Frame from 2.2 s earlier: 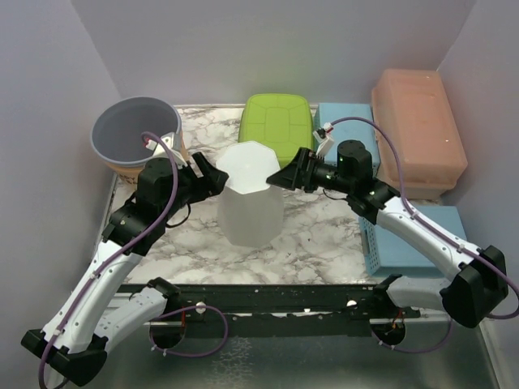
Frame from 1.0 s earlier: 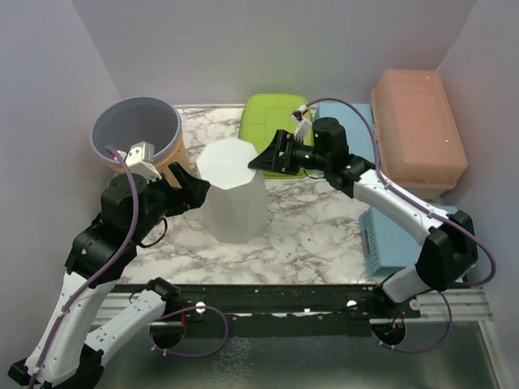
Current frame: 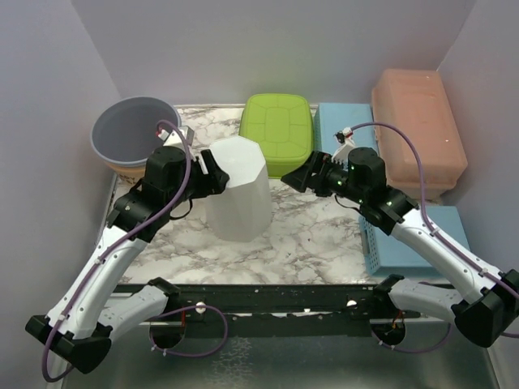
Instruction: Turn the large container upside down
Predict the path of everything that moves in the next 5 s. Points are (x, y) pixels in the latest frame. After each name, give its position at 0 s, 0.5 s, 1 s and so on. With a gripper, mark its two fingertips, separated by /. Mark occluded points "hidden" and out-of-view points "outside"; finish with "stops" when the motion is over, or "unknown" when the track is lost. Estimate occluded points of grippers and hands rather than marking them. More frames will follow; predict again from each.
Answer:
white octagonal container: (236, 189) (283, 186) (306, 194) (300, 194) (281, 191) (244, 183) (232, 193) (218, 193) (218, 191) (224, 189) (238, 189)
large grey bucket: (139, 144) (139, 144) (139, 144) (139, 144) (139, 144) (140, 145) (139, 147) (135, 151) (139, 156) stops
orange bucket: (144, 156) (144, 156) (144, 156) (144, 156) (144, 156) (144, 156) (143, 157) (139, 160) (143, 165) stops
robot's left gripper: (207, 179)/(229, 177) (255, 175)/(272, 171) (255, 175)/(279, 171) (224, 178)/(250, 174) (198, 167)/(229, 163) (137, 136)/(175, 128) (127, 156)/(158, 148) (98, 167)/(130, 156) (86, 143)/(119, 127) (81, 187)/(107, 166) (91, 178)/(96, 173)
robot's right gripper: (283, 177)/(301, 181) (309, 152)/(326, 157) (309, 159)/(331, 164) (330, 153)/(359, 156) (301, 178)/(322, 184) (255, 162)/(272, 167) (248, 174)/(263, 177) (231, 166)/(246, 170) (234, 165)/(252, 165) (244, 171)/(262, 169) (252, 178)/(271, 175)

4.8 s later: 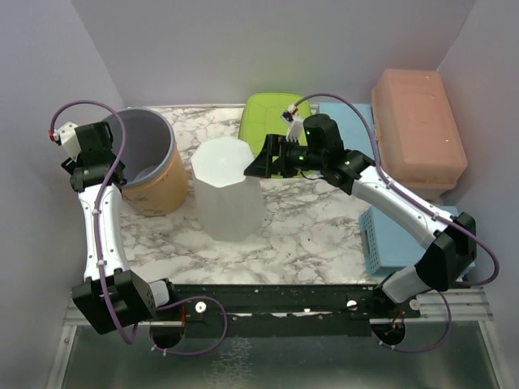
white octagonal container: (228, 189) (231, 184) (217, 176) (209, 171) (205, 169) (184, 143) (182, 128) stops
large grey bucket: (137, 158) (135, 169) (128, 185) (122, 194) (119, 197) (120, 197) (138, 188) (177, 183) (204, 183) stops
orange bucket: (142, 167) (139, 177) (130, 194) (125, 203) (122, 206) (122, 206) (140, 197) (180, 191) (205, 192) stops
robot's left gripper: (91, 181)/(106, 168) (85, 177)/(87, 175) (78, 199)/(80, 197) (72, 213)/(74, 211) (71, 213)/(73, 211) (73, 211)/(75, 209) (95, 203)/(97, 201) (133, 186)/(134, 184) (162, 177)/(166, 175) (161, 182)/(177, 174) (164, 181)/(179, 175)
robot's right gripper: (246, 173)/(265, 171) (261, 182)/(280, 177) (243, 185)/(260, 183) (220, 173)/(236, 172) (221, 202)/(238, 189) (187, 163)/(213, 156) (210, 148)/(234, 148) (240, 154)/(265, 153) (261, 172)/(281, 173) (239, 178)/(248, 182) (240, 173)/(247, 178)

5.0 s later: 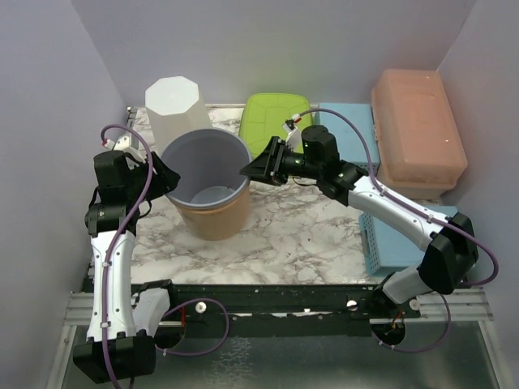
large grey bucket: (207, 180) (206, 178) (206, 177) (205, 176) (204, 176) (210, 176) (213, 177) (212, 173) (211, 169) (208, 164) (207, 159)
orange bucket: (208, 189) (207, 187) (207, 186) (206, 185) (208, 186) (216, 186) (213, 186) (212, 182) stops
robot's left gripper: (164, 181)/(179, 175) (165, 181)/(179, 175) (163, 181)/(181, 175) (145, 178)/(171, 162) (111, 191)/(135, 165) (123, 187)/(147, 166) (168, 173)/(178, 167) (168, 171)/(169, 170) (166, 164)/(167, 163) (163, 162)/(164, 161) (161, 159)/(163, 159)
robot's right gripper: (241, 172)/(248, 177) (245, 171)/(247, 175) (245, 171)/(245, 172) (245, 171)/(246, 172) (245, 167)/(246, 168) (247, 166)/(247, 167) (254, 174)/(254, 175) (254, 175)/(254, 176) (252, 173)/(253, 174) (252, 169)/(252, 170) (251, 164)/(252, 166)

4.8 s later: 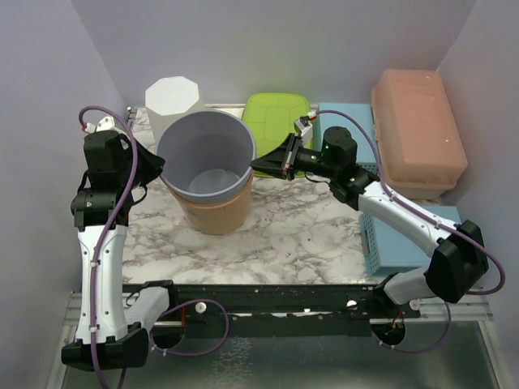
large grey bucket: (207, 160) (207, 158) (205, 152) (204, 144) (204, 136) (202, 126) (216, 114) (241, 117) (259, 125) (279, 134) (284, 137)
orange bucket: (208, 182) (208, 181) (207, 177) (206, 173) (208, 172) stops
robot's left gripper: (162, 160)/(163, 159) (163, 159)/(164, 158) (161, 154)/(162, 153) (156, 142)/(158, 142) (155, 139)/(156, 138) (150, 130)/(151, 130) (161, 117)/(162, 116) (183, 113)/(184, 112) (204, 119)/(204, 119) (225, 124)/(226, 124) (232, 132)/(233, 131)
robot's right gripper: (251, 165)/(252, 166) (251, 158)/(252, 163) (251, 157)/(251, 158) (253, 152)/(253, 153) (255, 148)/(255, 149) (255, 145)/(255, 146) (271, 145)/(271, 145) (294, 152)/(293, 151) (315, 145)/(316, 144) (330, 143)/(332, 142) (341, 148)/(344, 152)

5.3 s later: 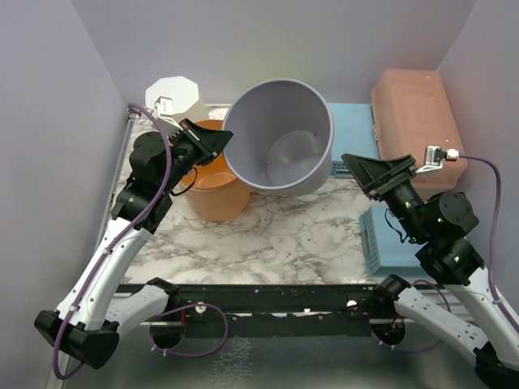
large grey bucket: (278, 137) (278, 138) (279, 139) (279, 141) (280, 143) (293, 149) (310, 156) (321, 166) (326, 181) (318, 189) (302, 200)
orange bucket: (212, 171) (212, 171) (209, 172) (205, 173) (201, 175) stops
robot's left gripper: (229, 132)/(230, 132) (231, 133)/(232, 133) (229, 133)/(230, 133) (229, 133)/(230, 133) (231, 138)/(245, 131) (227, 144)/(247, 138) (186, 145)/(214, 134) (144, 176)/(174, 157) (141, 180)/(172, 161) (140, 189)/(171, 171) (128, 190)/(156, 172)
robot's right gripper: (344, 152)/(347, 159) (320, 137)/(330, 144) (315, 134)/(323, 137) (318, 139)/(319, 139) (325, 144)/(325, 144) (333, 153)/(334, 153) (352, 156)/(353, 156) (363, 156)/(364, 156) (343, 164)/(344, 164) (315, 172)/(316, 172) (306, 181)/(306, 181)

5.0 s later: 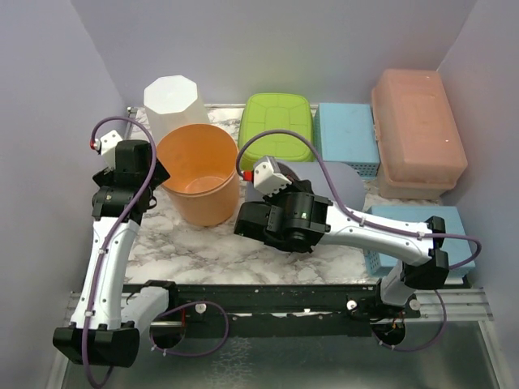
large grey bucket: (302, 200) (298, 208) (292, 217) (286, 220) (282, 220) (280, 218) (285, 215) (286, 212) (275, 212) stops
orange bucket: (198, 175) (196, 177) (191, 181) (181, 184) (170, 188) stops
robot's left gripper: (127, 190)/(156, 172) (140, 194)/(161, 182) (141, 189)/(152, 183) (127, 189)/(135, 183) (101, 193)/(122, 177) (101, 177)/(127, 159) (110, 174)/(135, 157) (112, 176)/(137, 158) (111, 178)/(135, 159) stops
robot's right gripper: (306, 181)/(307, 180) (285, 203)/(285, 202) (265, 218)/(265, 218) (252, 220)/(256, 218) (245, 220)/(249, 218) (242, 214)/(243, 214) (255, 208)/(256, 208) (249, 219)/(250, 219) (230, 240)/(231, 240) (226, 256)/(227, 255) (231, 259)/(232, 258)

